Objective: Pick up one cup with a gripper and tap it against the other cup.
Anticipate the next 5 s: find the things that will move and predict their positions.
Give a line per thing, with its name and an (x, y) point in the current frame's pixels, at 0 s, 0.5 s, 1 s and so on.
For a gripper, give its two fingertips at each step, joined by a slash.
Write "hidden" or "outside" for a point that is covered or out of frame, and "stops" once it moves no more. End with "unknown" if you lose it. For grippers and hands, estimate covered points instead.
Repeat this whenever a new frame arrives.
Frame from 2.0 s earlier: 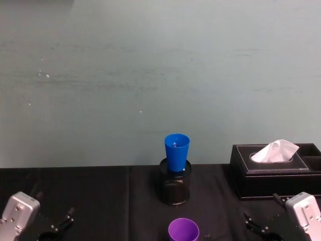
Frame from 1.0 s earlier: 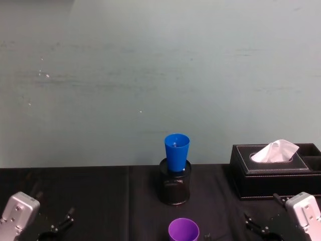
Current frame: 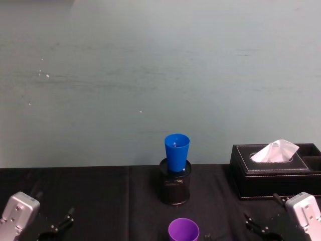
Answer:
robot's right gripper: (246, 213)/(273, 196) (246, 213)/(273, 196) (245, 208)/(273, 191) (239, 214)/(265, 194) outside/(241, 221) outside/(216, 231) outside/(198, 228) outside/(187, 222) outside/(184, 221) outside/(182, 223) outside/(181, 224)

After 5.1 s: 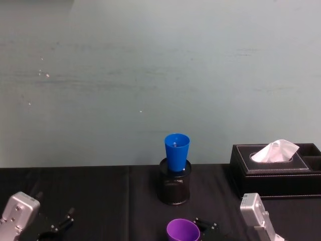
purple plastic cup: (183, 238) (183, 238) (183, 238) (183, 238) (183, 237) (182, 228) (183, 210) (183, 201) (183, 198) stops
robot's right gripper: outside/(182, 224) outside/(182, 224) outside/(182, 224) outside/(182, 224) outside/(182, 224) (171, 232)/(180, 212) (172, 211)/(181, 190) (172, 204)/(181, 184) (171, 200)/(180, 180) stops

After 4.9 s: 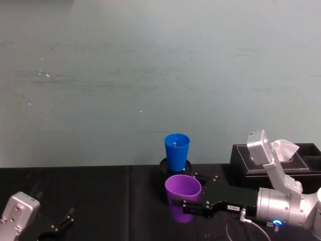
purple plastic cup: (183, 198) (183, 198) (183, 198) (183, 198) (183, 198) (183, 198) (183, 198) (182, 197) (182, 187) (181, 177) (179, 167)
robot's right gripper: (172, 200)/(180, 180) (172, 200)/(180, 180) (172, 200)/(180, 180) (172, 200)/(180, 180) (172, 200)/(180, 180) (172, 200)/(180, 180) (172, 200)/(180, 180) (172, 200)/(181, 181) (173, 189)/(183, 172) (170, 175)/(179, 159) (168, 168)/(178, 153)

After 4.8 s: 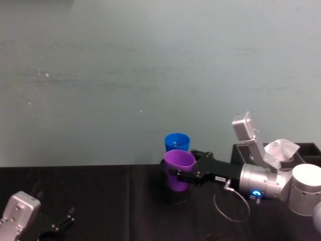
purple plastic cup: (179, 170) (179, 164) (179, 160) (179, 156) stops
robot's right gripper: (168, 170)/(178, 155) (169, 163)/(179, 149) (169, 156)/(180, 143) stops

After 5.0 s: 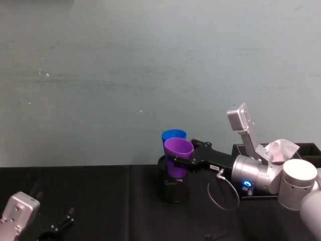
purple plastic cup: (178, 157) (178, 171) (181, 181) (183, 203) (183, 222) (183, 235) stops
robot's right gripper: (167, 155)/(179, 143) (167, 171)/(179, 157) (170, 181)/(181, 166) (172, 202)/(182, 185) (173, 232)/(183, 212) (171, 240)/(180, 220) outside/(181, 223) outside/(182, 221) (171, 235)/(185, 206) (212, 200)/(238, 184) (222, 205)/(250, 193)

